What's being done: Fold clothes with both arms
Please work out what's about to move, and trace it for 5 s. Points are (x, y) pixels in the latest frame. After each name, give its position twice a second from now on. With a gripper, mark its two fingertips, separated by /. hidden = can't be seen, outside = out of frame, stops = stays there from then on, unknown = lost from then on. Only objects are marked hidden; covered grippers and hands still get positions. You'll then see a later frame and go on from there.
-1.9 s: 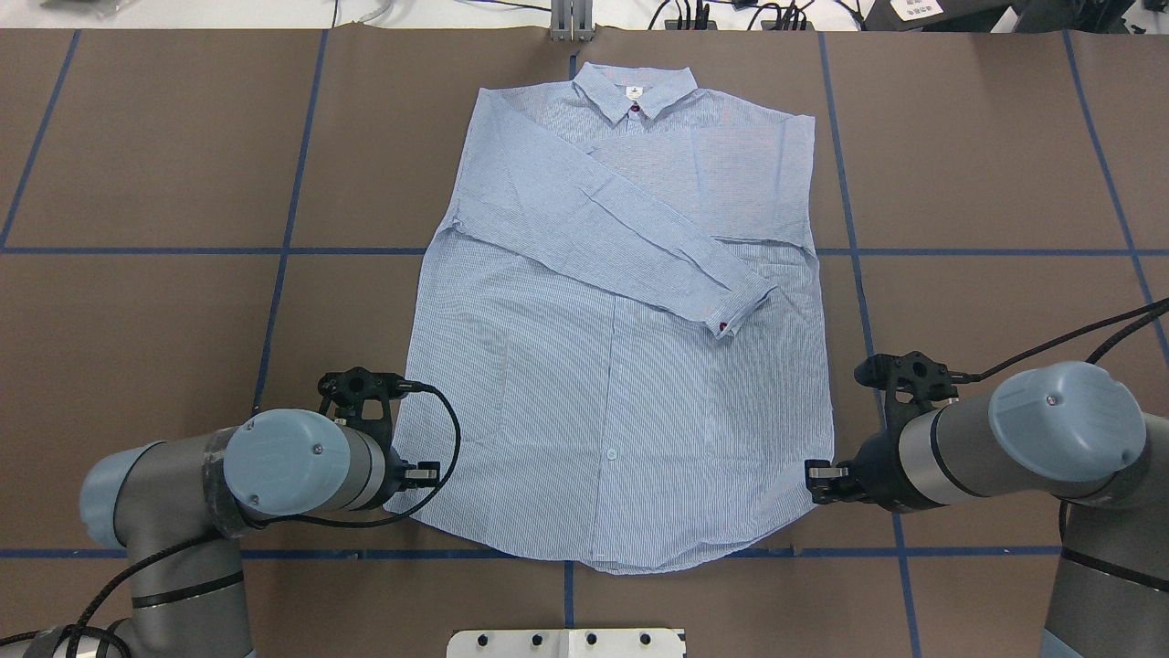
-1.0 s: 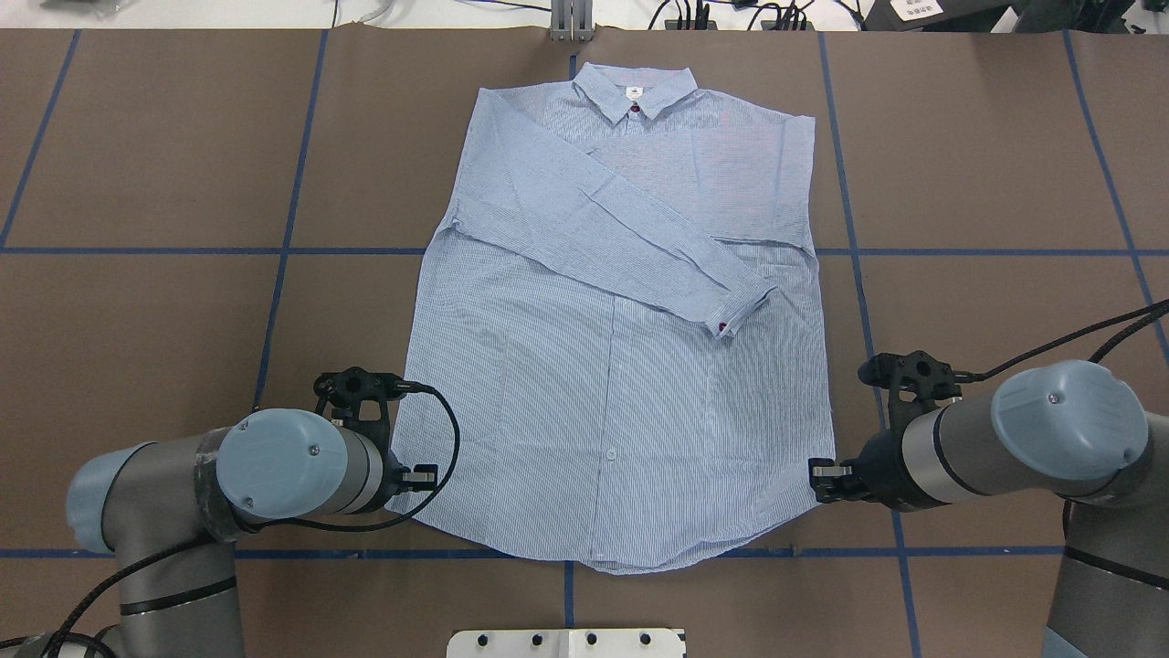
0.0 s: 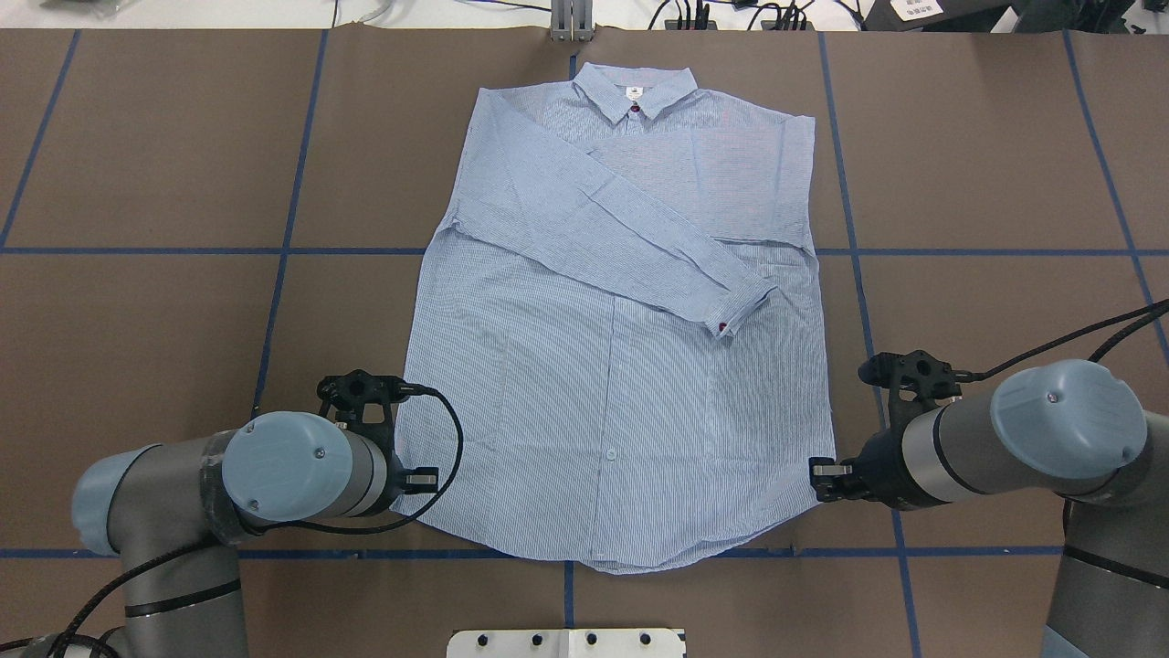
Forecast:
light blue striped shirt: (623, 331) (616, 335) (609, 339) (595, 356) (581, 372) (575, 377) (574, 366) stops
robot's left gripper: (398, 483)/(405, 483) (394, 480)/(394, 480) (369, 491)/(370, 491) (333, 526)/(333, 526) (321, 549)/(322, 549) (319, 549)/(319, 549) (314, 545)/(314, 545) stops
robot's right gripper: (821, 491)/(822, 491) (819, 486)/(821, 486) (816, 486)/(818, 486) (809, 492)/(810, 492) (811, 490)/(812, 490) (817, 487)/(818, 487) (823, 481)/(824, 481) (825, 478)/(826, 479) (825, 471)/(826, 471) (827, 456)/(829, 456) (832, 463)/(832, 463)

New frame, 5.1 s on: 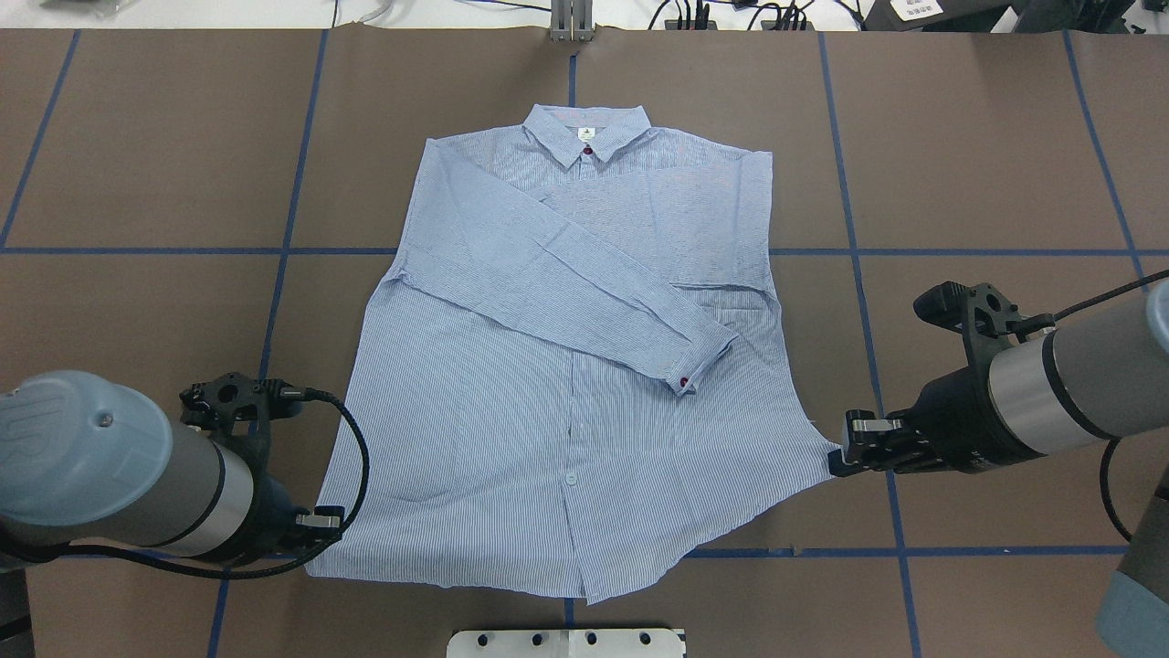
light blue striped shirt: (572, 367) (568, 387) (564, 407) (562, 389) (566, 346) (568, 314) (566, 304) (563, 297) (555, 291) stops
robot's left gripper: (310, 548)/(310, 548) (301, 591)/(301, 591) (300, 620)/(300, 620) (326, 530)/(326, 530) (322, 395)/(323, 395) (331, 317)/(331, 317) (340, 257)/(340, 257) (341, 232)/(341, 231) (333, 216)/(333, 216) (337, 209)/(337, 209) (336, 206)/(337, 206)
robot's right gripper: (833, 467)/(833, 468) (839, 496)/(840, 496) (850, 498)/(851, 498) (821, 414)/(822, 414) (810, 341)/(811, 341) (792, 278)/(793, 278) (785, 224)/(786, 224) (778, 201)/(779, 201) (759, 181)/(760, 182) (747, 170)/(748, 170) (752, 173)/(753, 173)

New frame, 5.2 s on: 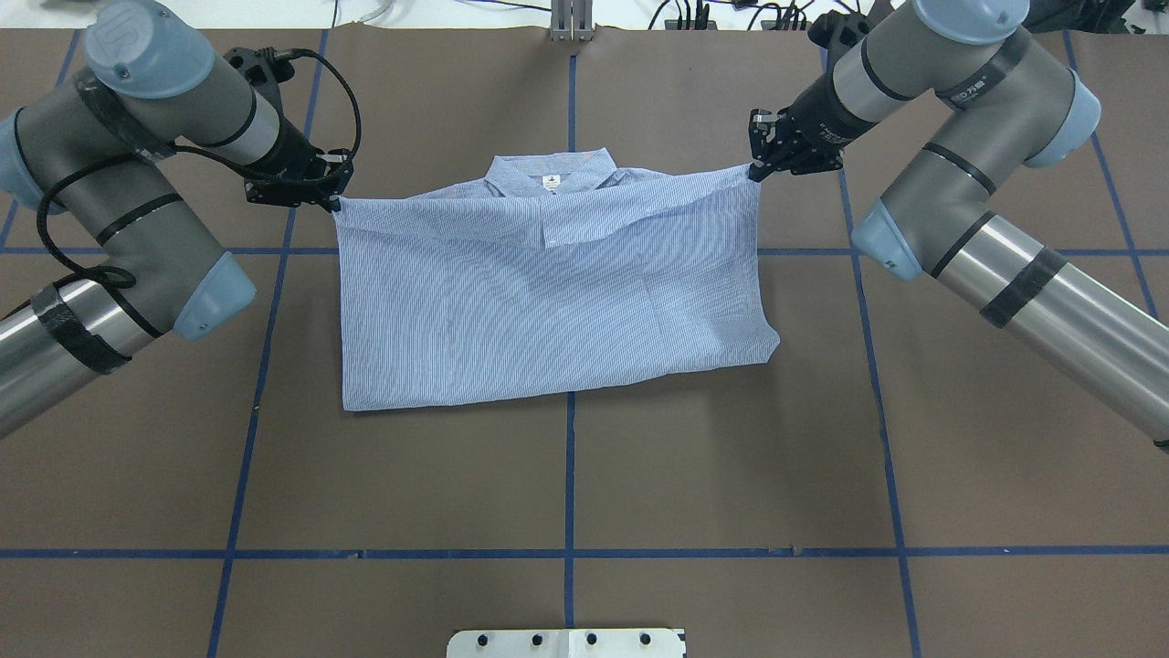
light blue striped shirt: (553, 285) (553, 285) (557, 289) (557, 289) (557, 289) (557, 289) (557, 289) (560, 294) (584, 339) (622, 408) (645, 448)
robot's left gripper: (336, 205)/(336, 205) (339, 202)/(342, 201) (316, 204)/(362, 191) (306, 194)/(372, 174) (309, 190)/(375, 166) (309, 188)/(376, 164) (308, 187)/(375, 162) (305, 188)/(372, 163) (303, 189)/(369, 161) (303, 190)/(370, 162) (302, 201)/(369, 173)
robot's right gripper: (754, 174)/(754, 174) (750, 173)/(751, 173) (738, 169)/(776, 183) (734, 225)/(792, 244) (746, 315)/(805, 328) (746, 338)/(799, 348) (746, 344)/(780, 351) (759, 352)/(760, 352) (781, 453)/(782, 453) (773, 601)/(774, 602) outside

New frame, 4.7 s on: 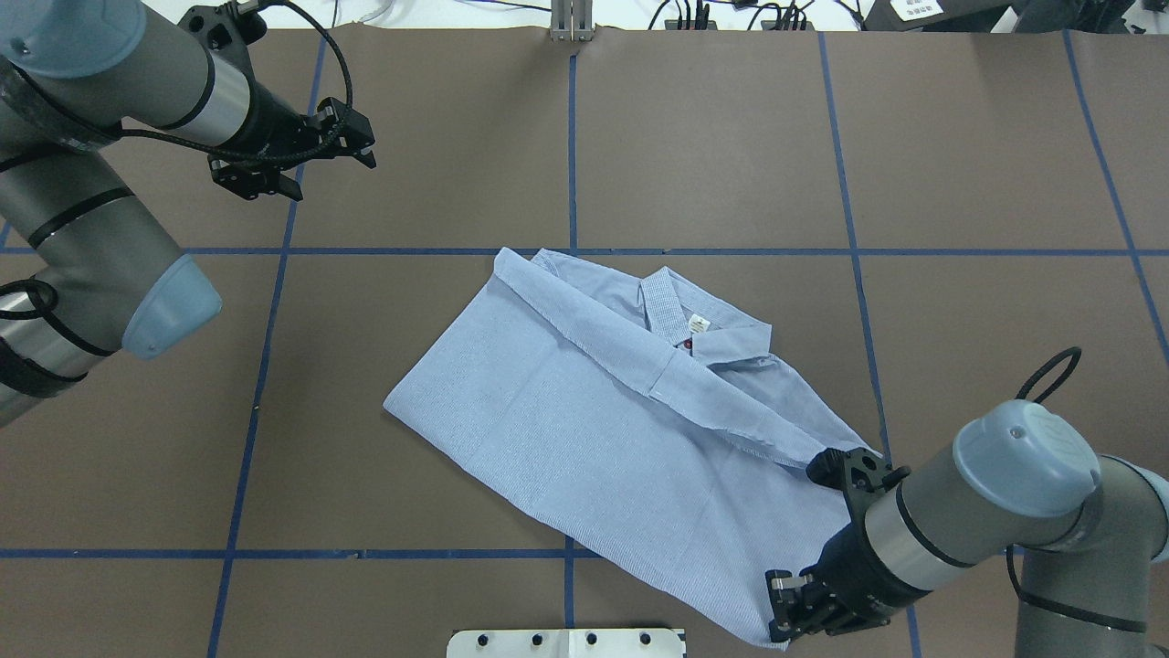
light blue striped shirt: (636, 433) (651, 456) (652, 459) (652, 459) (652, 459) (652, 459) (653, 459) (653, 457) (652, 453) (623, 404) (599, 357)
robot's left gripper: (303, 193)/(370, 164) (306, 216)/(374, 189) (354, 344)/(422, 314) (405, 431)/(466, 402) (396, 427)/(453, 401) (388, 431)/(443, 405) (387, 434)/(438, 411) (416, 425)/(420, 423) (419, 387)/(420, 386) (426, 261)/(428, 260) (475, 163)/(476, 163)
robot's right gripper: (778, 645)/(779, 645) (778, 636)/(819, 646) (776, 481)/(844, 511) (761, 401)/(826, 435) (757, 395)/(822, 429) (758, 394)/(822, 428) (759, 392)/(824, 426) (762, 388)/(826, 423) (769, 373)/(832, 410) (778, 354)/(841, 392) (785, 341)/(847, 380)

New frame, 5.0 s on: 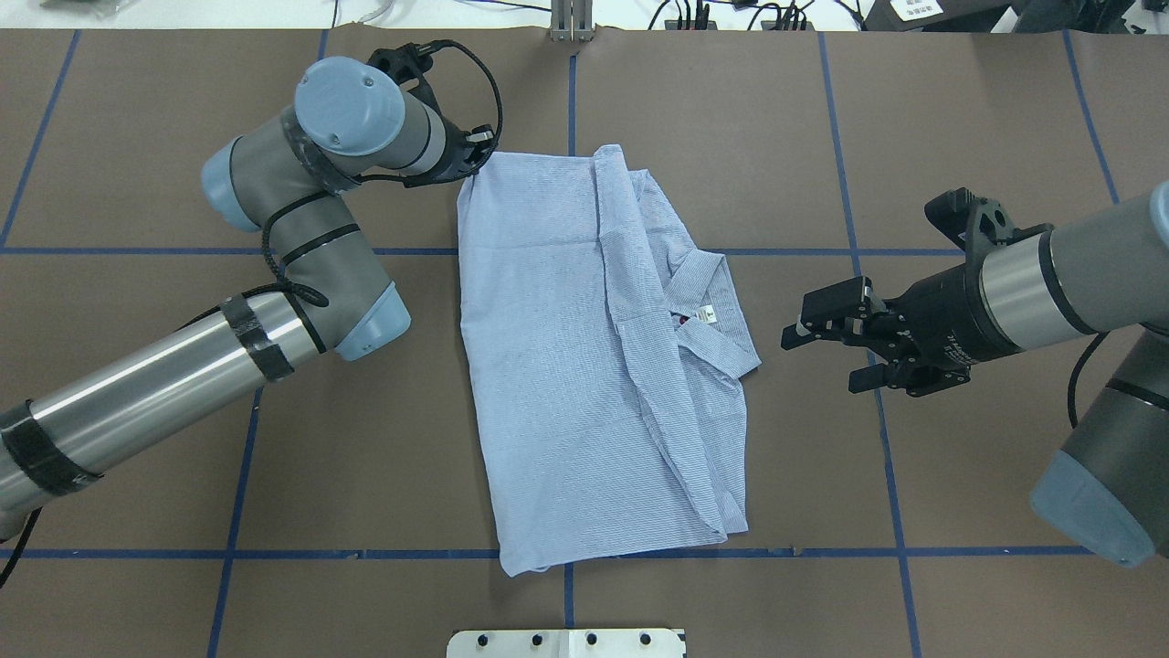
light blue striped shirt: (599, 358) (593, 338) (586, 320) stops
robot's left gripper: (470, 169)/(472, 168) (510, 123)/(511, 123) (506, 119)/(507, 118) (501, 116)/(503, 115) (497, 115)/(506, 110) (455, 142)/(507, 116) (390, 179)/(448, 151) (336, 210)/(399, 183) (329, 214)/(392, 188) stops
robot's right gripper: (785, 342)/(846, 381) (786, 338)/(848, 378) (786, 337)/(848, 377) (785, 338)/(846, 377) (782, 338)/(843, 377) (772, 340)/(835, 371) (724, 334)/(793, 353) (678, 307)/(752, 314) (646, 303)/(716, 302) (623, 304)/(689, 293) (608, 307)/(672, 295)

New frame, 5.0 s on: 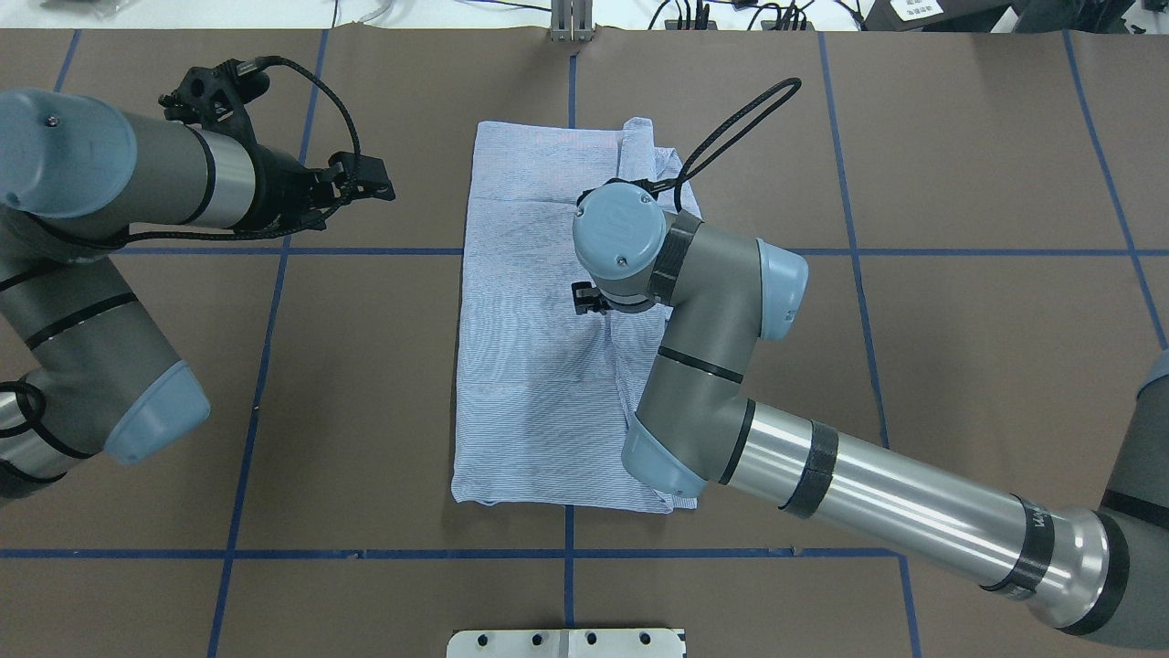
robot's left gripper: (326, 219)/(390, 192) (333, 223)/(396, 195) (343, 230)/(405, 201) (356, 240)/(418, 210) (362, 244)/(424, 213) (363, 247)/(425, 216) (364, 251)/(426, 221) (368, 256)/(429, 226) (370, 257)/(431, 227) (381, 253)/(444, 222) (390, 251)/(452, 219)
robot's right gripper: (608, 306)/(672, 294) (617, 313)/(680, 299) (638, 310)/(700, 293) (697, 306)/(760, 286) (748, 303)/(813, 278) (680, 317)/(744, 289) (647, 362)/(708, 329) (656, 368)/(715, 336) (672, 357)/(731, 325) (726, 322)/(786, 291) (755, 293)/(816, 263)

